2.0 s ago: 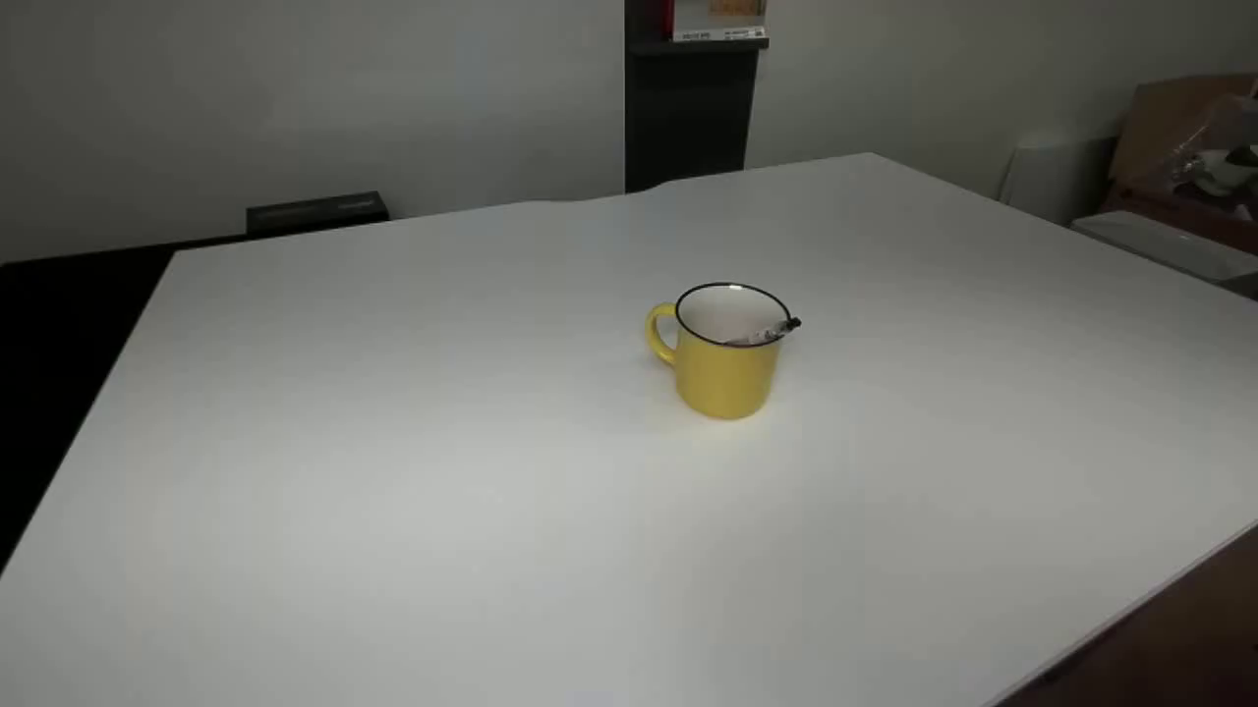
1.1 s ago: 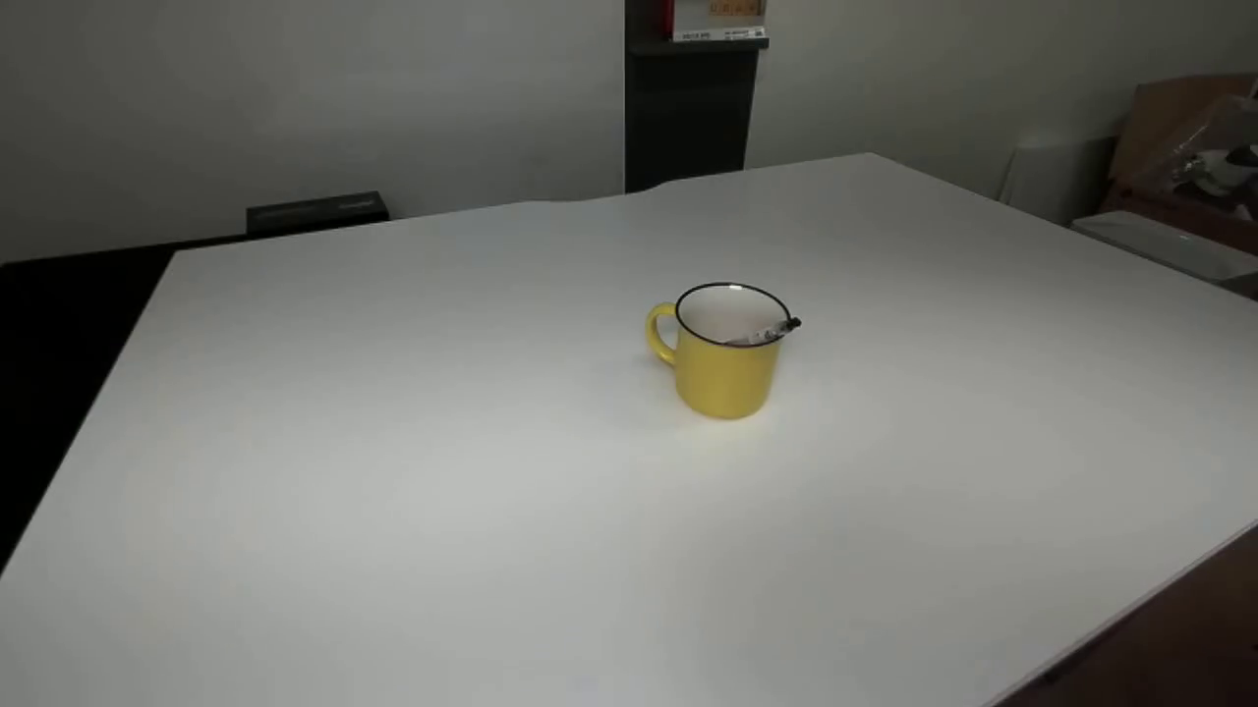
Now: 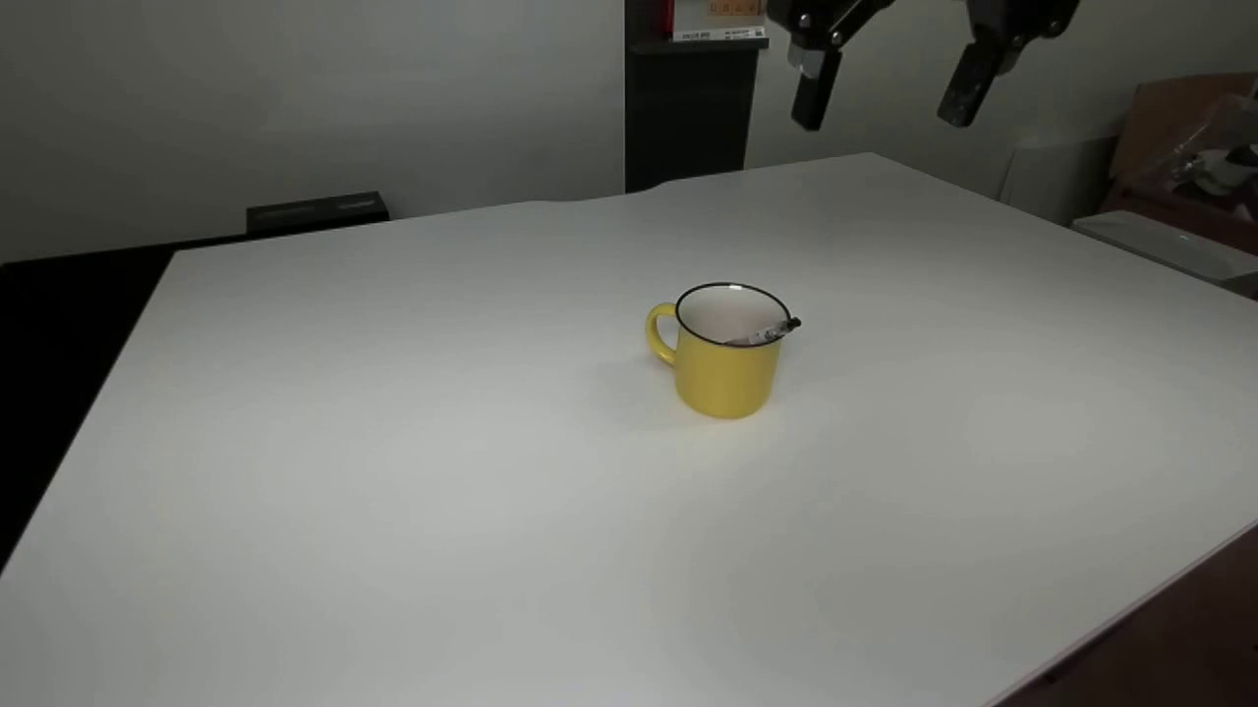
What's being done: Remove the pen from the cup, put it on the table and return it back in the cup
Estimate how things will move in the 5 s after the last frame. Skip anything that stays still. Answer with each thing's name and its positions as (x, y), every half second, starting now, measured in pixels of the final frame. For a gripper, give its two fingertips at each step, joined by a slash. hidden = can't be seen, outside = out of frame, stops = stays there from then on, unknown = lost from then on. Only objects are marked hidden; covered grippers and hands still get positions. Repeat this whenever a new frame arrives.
black and clear pen: (747, 344) (747, 344) (747, 344) (747, 344) (747, 344) (750, 338) (754, 322) (769, 270) (804, 179) (911, 130) (869, 230)
gripper: (946, 117)/(812, 120) (873, 197)/(759, 207) (882, 233)/(771, 249) (885, 292)/(778, 315) (868, 323)/(788, 343) (824, 334)/(797, 342) (802, 328)/(793, 330) (791, 264)/(781, 266) (865, 133)/(853, 135) (1004, 52)/(989, 50) (948, 172)/(935, 166)

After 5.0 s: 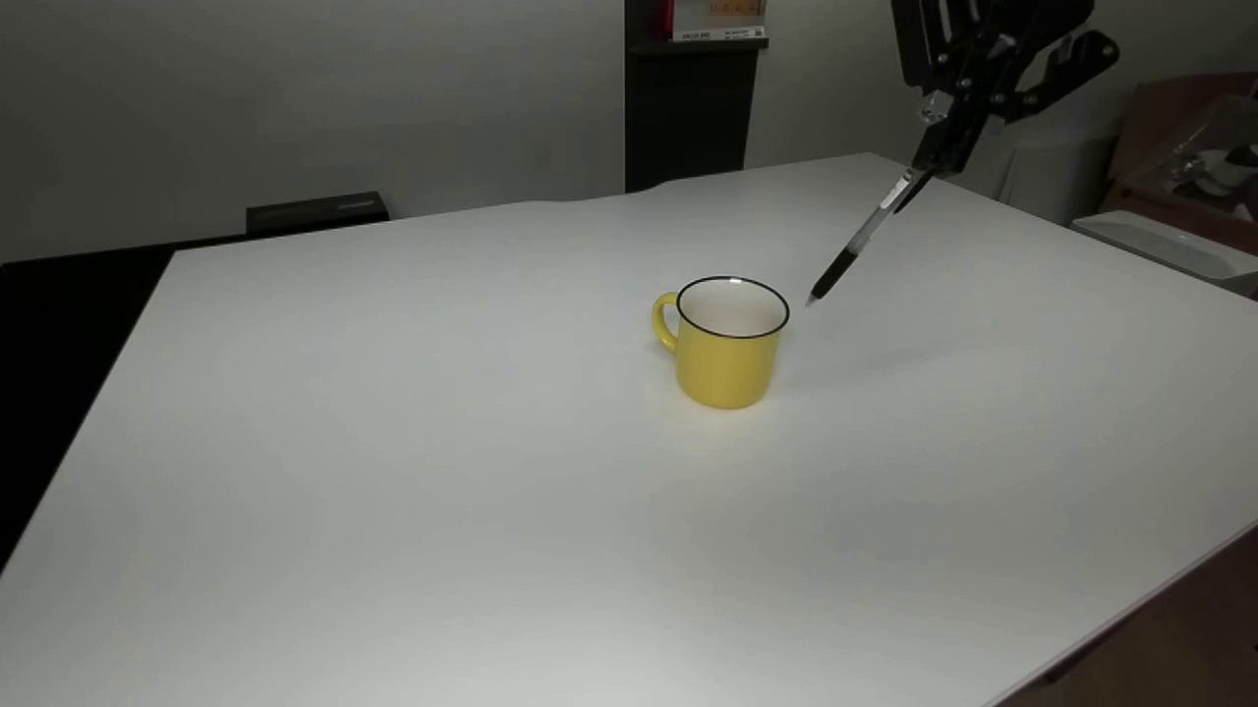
black and clear pen: (869, 230) (819, 248) (839, 263) (862, 260) (885, 257) (897, 272) (902, 301) (904, 321) (888, 319) (857, 352) (857, 352)
gripper: (948, 172)/(935, 166) (884, 206)/(873, 199) (905, 226)/(894, 219) (921, 216)/(910, 209) (957, 205)/(946, 197) (977, 235)/(966, 227) (954, 287)/(943, 281) (932, 321)/(922, 315) (912, 318)/(897, 309) (934, 303)/(867, 278) (978, 190)/(868, 178)

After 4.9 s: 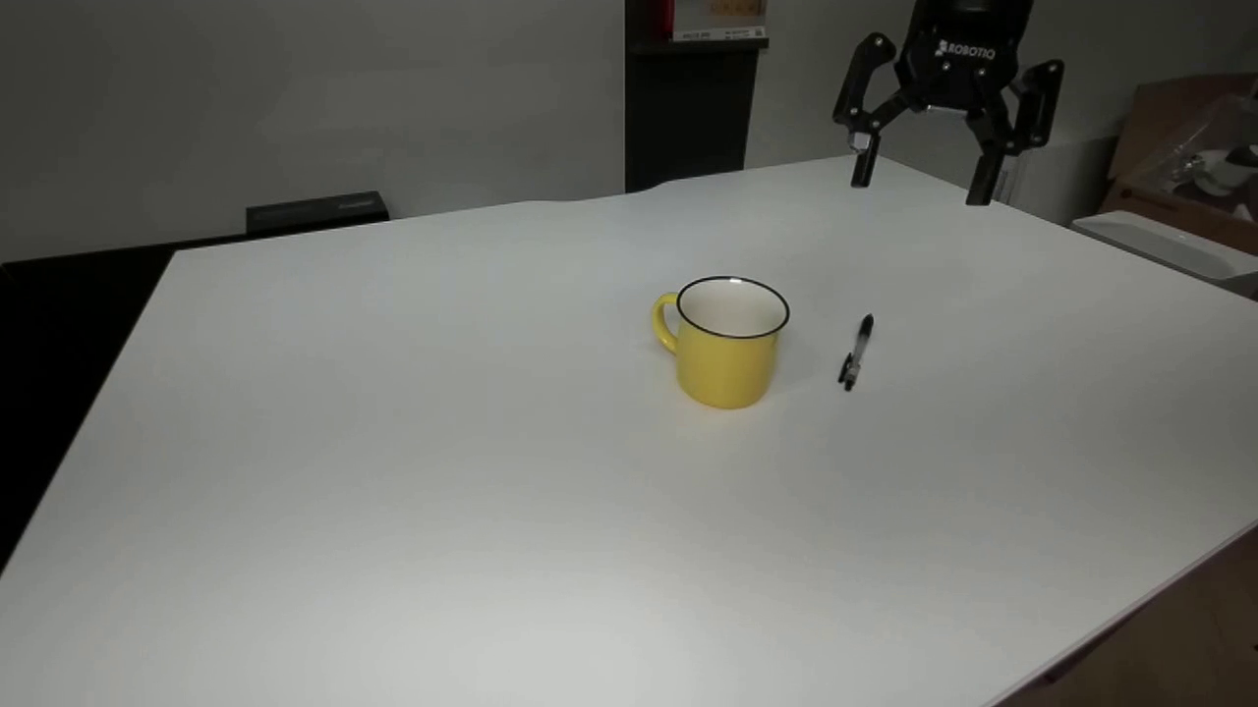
black and clear pen: (857, 352) (857, 352) (857, 352) (857, 352) (857, 352) (857, 352) (856, 350) (851, 338) (830, 294) (784, 210) (814, 201)
gripper: (973, 204)/(866, 188) (1005, 165)/(887, 166) (1004, 181)/(887, 180) (961, 210)/(853, 199) (937, 311)/(842, 291) (915, 368)/(830, 338) (879, 361)/(834, 340) (864, 351)/(854, 346) (843, 294)/(832, 288) (790, 212)/(776, 208) (855, 197)/(836, 197)

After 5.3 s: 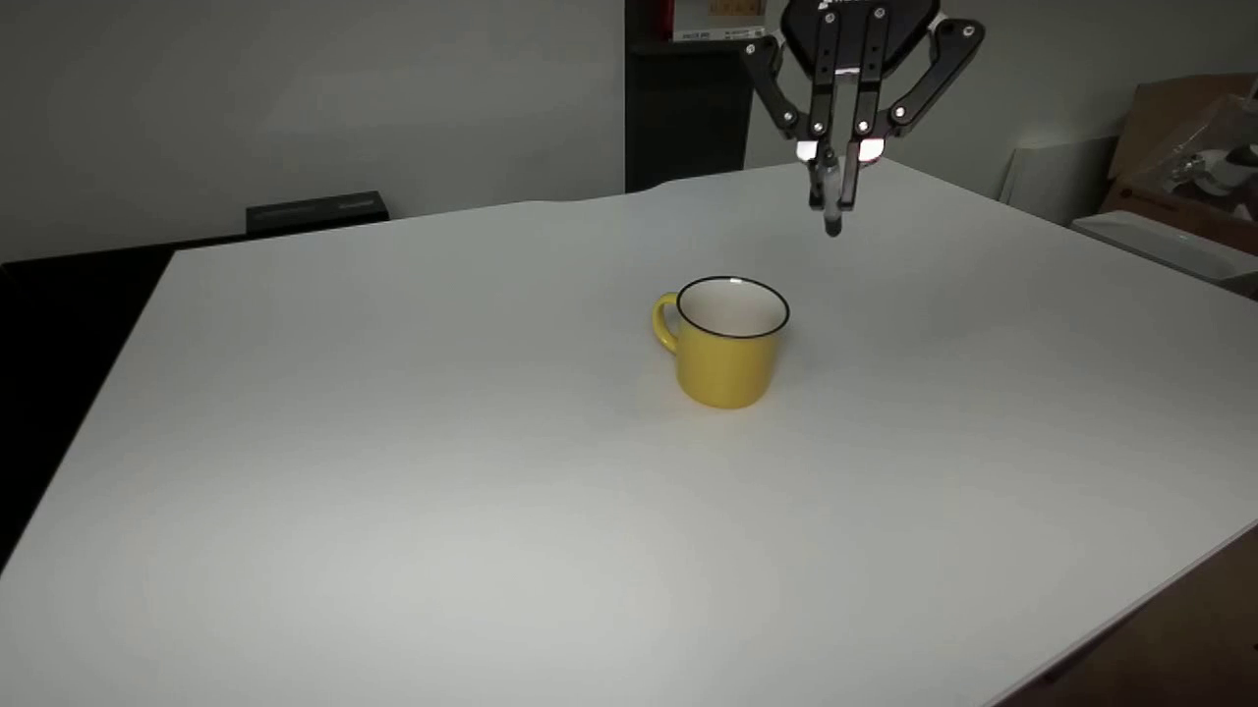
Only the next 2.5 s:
black and clear pen: (830, 196) (746, 237) (702, 253) (706, 259) (725, 299) (741, 338)
gripper: (845, 208)/(824, 207) (755, 255)/(737, 253) (713, 272)/(697, 270) (716, 275)/(701, 273) (741, 277)/(696, 268) (763, 255)/(675, 235)

